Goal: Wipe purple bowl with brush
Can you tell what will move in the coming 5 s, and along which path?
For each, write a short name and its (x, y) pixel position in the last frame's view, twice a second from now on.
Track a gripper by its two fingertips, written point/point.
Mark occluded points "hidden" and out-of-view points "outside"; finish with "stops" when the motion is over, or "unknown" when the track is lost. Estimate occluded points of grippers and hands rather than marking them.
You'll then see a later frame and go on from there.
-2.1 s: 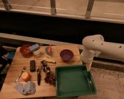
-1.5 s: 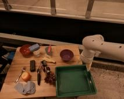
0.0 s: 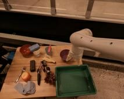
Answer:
robot's right gripper: (69, 61)/(81, 65) (55, 62)/(67, 65) (55, 62)/(67, 65) (48, 65)/(59, 66) (38, 65)/(50, 65) (36, 65)/(48, 65) (32, 65)/(43, 64) (29, 66)/(41, 65) (30, 68)/(41, 66) (31, 68)/(42, 67) (33, 70)/(44, 69)

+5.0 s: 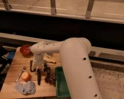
black-handled dish brush: (41, 72) (41, 72) (41, 72) (41, 71) (42, 66) (44, 61) (53, 58) (56, 57) (59, 56) (62, 57) (64, 58)
robot's right gripper: (33, 70)/(44, 69) (35, 70)/(45, 70) (37, 71)/(43, 71) (39, 70)/(40, 70) (38, 65)/(39, 65) (41, 58)/(41, 58) (54, 55)/(54, 55) (55, 55)/(55, 55) (58, 53)/(59, 53) (61, 55)/(62, 55) (63, 57)/(64, 57)

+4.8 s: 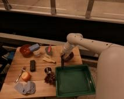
black-handled dish brush: (63, 58) (66, 58) (63, 57) (65, 58) (66, 59) (64, 59) (61, 58) (64, 58) (62, 57) (60, 57) (64, 58)
robot's right gripper: (62, 56)/(63, 57) (65, 57)/(66, 58) (63, 56)/(64, 56) (60, 59)/(61, 59) (66, 60)/(67, 60) (63, 57)/(63, 57) (60, 58)/(61, 58) (66, 58)/(67, 58) (62, 55)/(62, 56) (58, 55)/(59, 56) (65, 58)/(65, 58)

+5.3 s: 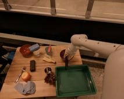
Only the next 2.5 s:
black-handled dish brush: (67, 59) (61, 57) (64, 57) (67, 58) (65, 59) (63, 61)
robot's right gripper: (67, 58)/(67, 58) (60, 56)/(61, 56) (60, 58)/(60, 58) (66, 57)/(67, 57) (62, 56)/(63, 57) (62, 60)/(63, 60)

